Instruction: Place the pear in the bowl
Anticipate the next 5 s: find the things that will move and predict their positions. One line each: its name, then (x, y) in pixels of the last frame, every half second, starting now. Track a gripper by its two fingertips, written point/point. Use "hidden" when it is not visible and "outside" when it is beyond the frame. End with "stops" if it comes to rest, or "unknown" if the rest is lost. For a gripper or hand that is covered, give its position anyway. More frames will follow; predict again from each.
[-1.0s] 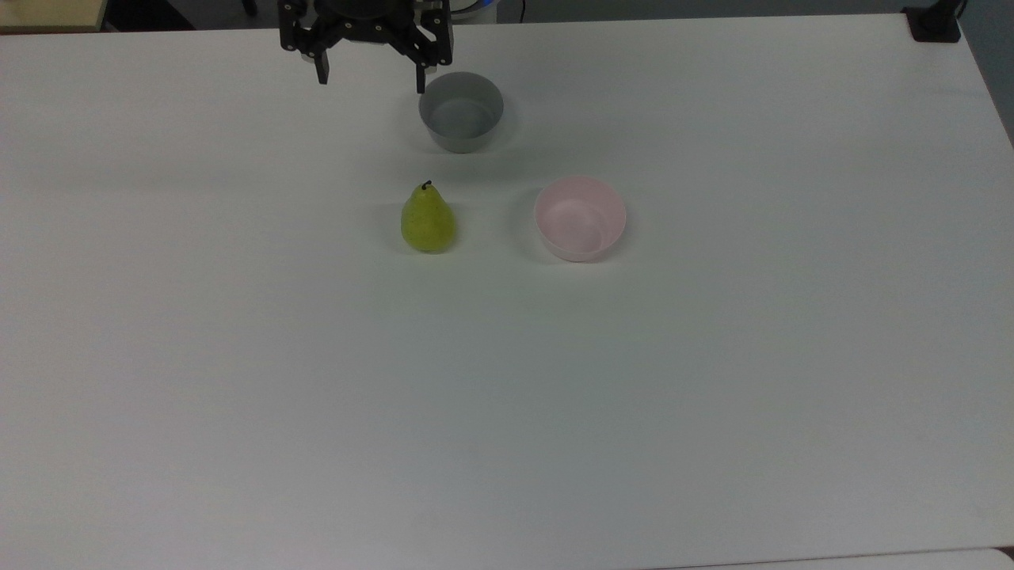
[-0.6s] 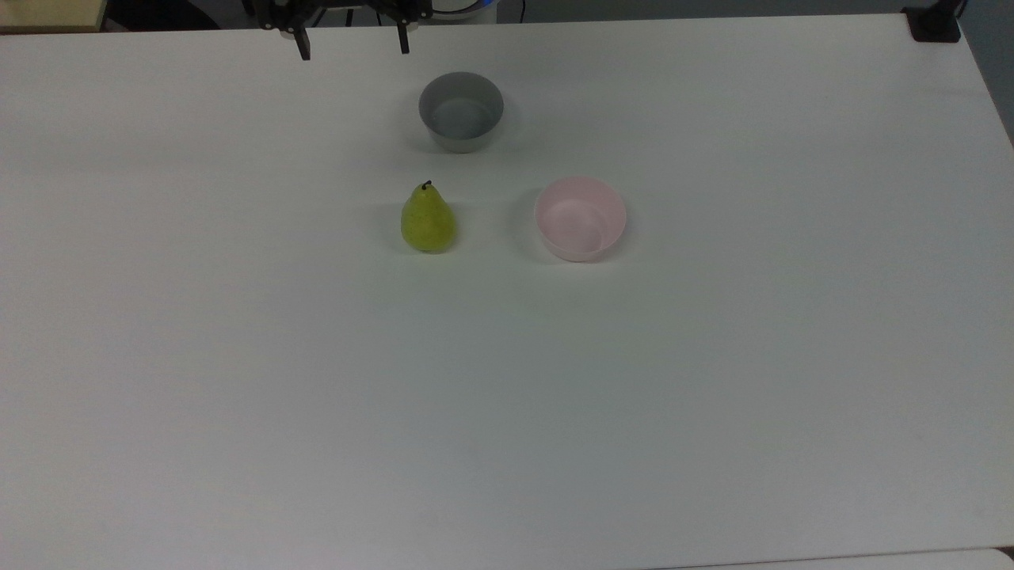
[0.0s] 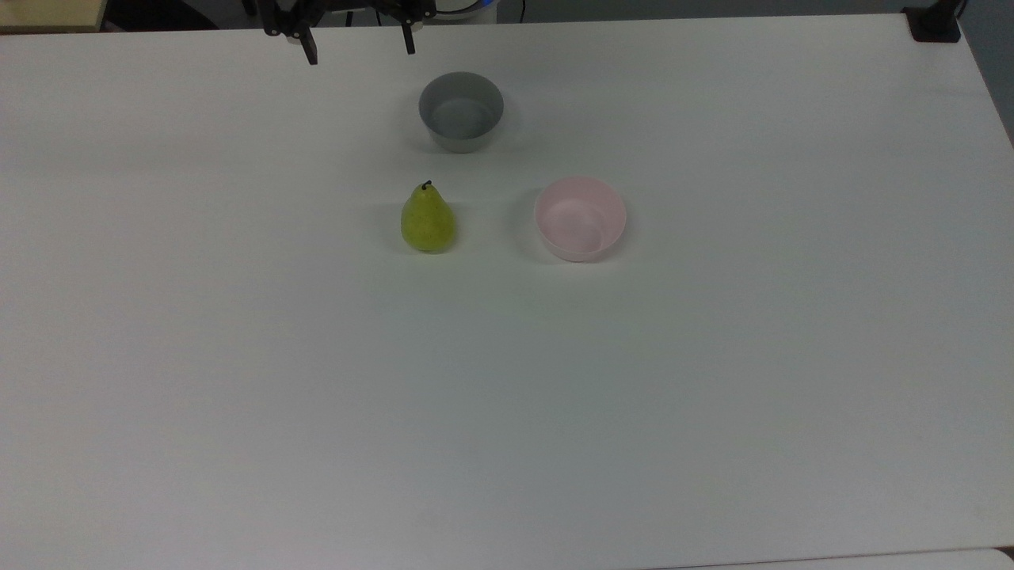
green pear: (428, 220) (428, 220) (428, 220) (428, 220) (428, 220) (420, 221) (416, 203) (421, 173) (530, 179) (575, 196) (578, 214)
gripper: (322, 65)/(407, 54) (321, 123)/(400, 114) (346, 179)/(419, 169) (384, 211)/(450, 199) (391, 221)/(455, 207) (402, 229)/(449, 217) (375, 200)/(427, 191) (396, 178)/(450, 169) (506, 187)/(559, 178) (568, 199)/(617, 191) (558, 211)/(608, 204)

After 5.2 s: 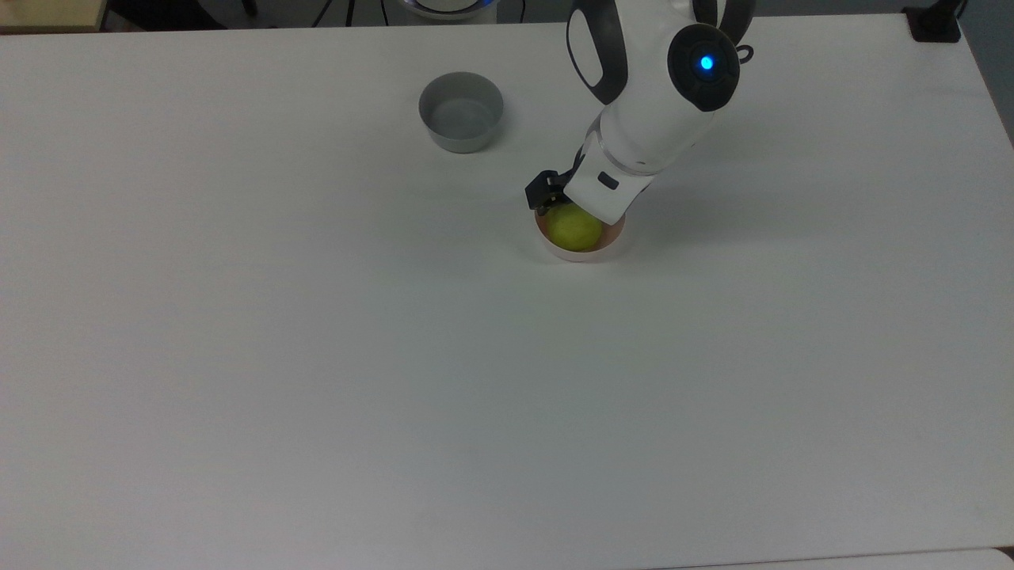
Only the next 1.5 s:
gripper: (552, 212)/(612, 203) (536, 191)/(603, 184) (430, 125)/(511, 124) (364, 97)/(447, 92)

